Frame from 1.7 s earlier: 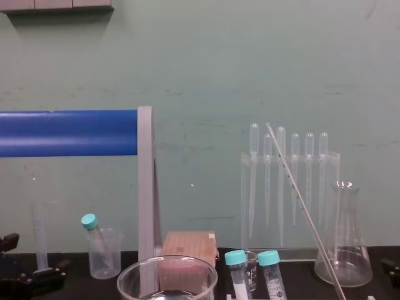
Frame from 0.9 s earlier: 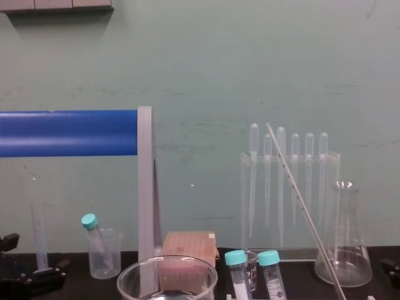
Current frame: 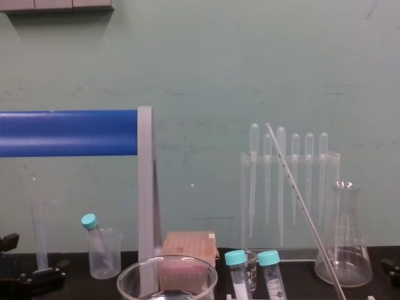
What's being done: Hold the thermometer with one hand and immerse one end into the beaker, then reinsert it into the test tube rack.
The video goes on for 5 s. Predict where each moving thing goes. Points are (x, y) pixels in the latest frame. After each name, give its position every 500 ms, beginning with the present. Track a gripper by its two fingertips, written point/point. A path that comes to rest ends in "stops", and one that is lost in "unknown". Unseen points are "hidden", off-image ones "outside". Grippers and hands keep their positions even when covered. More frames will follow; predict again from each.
glass thermometer with red bulb: (318, 241) (318, 241) (318, 241) (318, 241) (318, 241) (318, 241) (318, 241) (318, 241) (318, 241) (318, 241) (319, 220)
right black gripper: (384, 266)/(399, 261) (359, 184)/(392, 178) (334, 103)/(384, 95) (276, 112)/(326, 109) (264, 155)/(311, 153) (261, 179)/(307, 176) (259, 185)/(306, 181) (264, 184)/(301, 181) (273, 183)/(292, 181) (281, 183)/(287, 182) (285, 161)/(290, 160)

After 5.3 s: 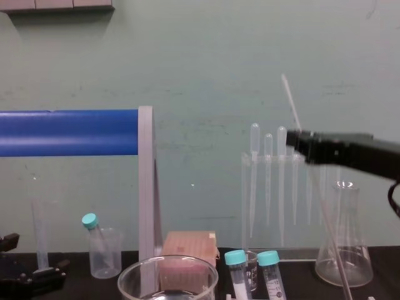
glass thermometer with red bulb: (321, 199) (298, 89) (222, 44) (192, 95) (163, 146) (157, 172) (156, 197) stops
right black gripper: (289, 138)/(293, 137) (283, 19)/(288, 18) (212, 0)/(217, 0) (177, 33)/(183, 33) (143, 66)/(148, 66) (136, 109)/(141, 109) (132, 135)/(138, 134) stops

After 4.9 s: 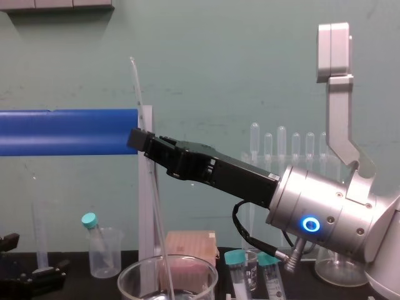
glass thermometer with red bulb: (156, 200) (156, 200) (156, 200) (156, 200) (156, 200) (156, 200) (156, 200) (156, 200) (156, 200) (156, 200) (158, 174)
right black gripper: (130, 137)/(136, 137) (130, 137)/(136, 137) (130, 137)/(136, 137) (130, 137)/(136, 137) (130, 137)/(136, 137) (130, 137)/(136, 137) (130, 137)/(136, 137) (130, 137)/(136, 137) (130, 137)/(136, 137) (130, 137)/(136, 137) (134, 111)/(139, 110)

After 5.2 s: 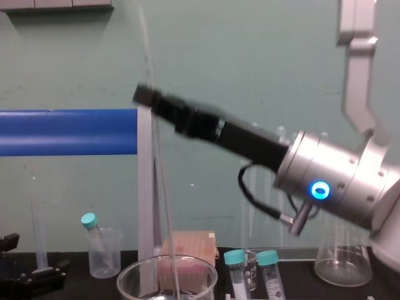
glass thermometer with red bulb: (160, 156) (228, 58) (333, 50) (367, 133) (363, 181) (349, 210) (343, 221) (344, 221) (336, 227) (327, 234) (319, 241)
right black gripper: (136, 93)/(142, 92) (215, 27)/(221, 26) (328, 0)/(334, 0) (358, 58)/(363, 58) (348, 114)/(353, 114) (329, 146)/(334, 146) (322, 158)/(327, 157) (323, 158)/(327, 157) (318, 158)/(330, 157) (313, 157)/(333, 156) (308, 157)/(336, 156)

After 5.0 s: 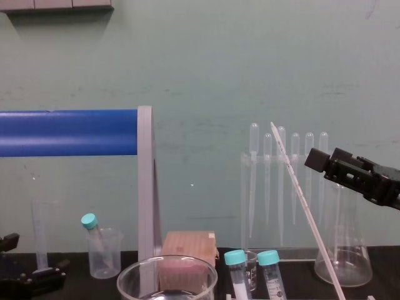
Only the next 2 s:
right black gripper: (308, 157)/(336, 156) (333, 151)/(371, 144) (364, 211)/(399, 208) (361, 224)/(399, 221) (358, 236)/(399, 234)

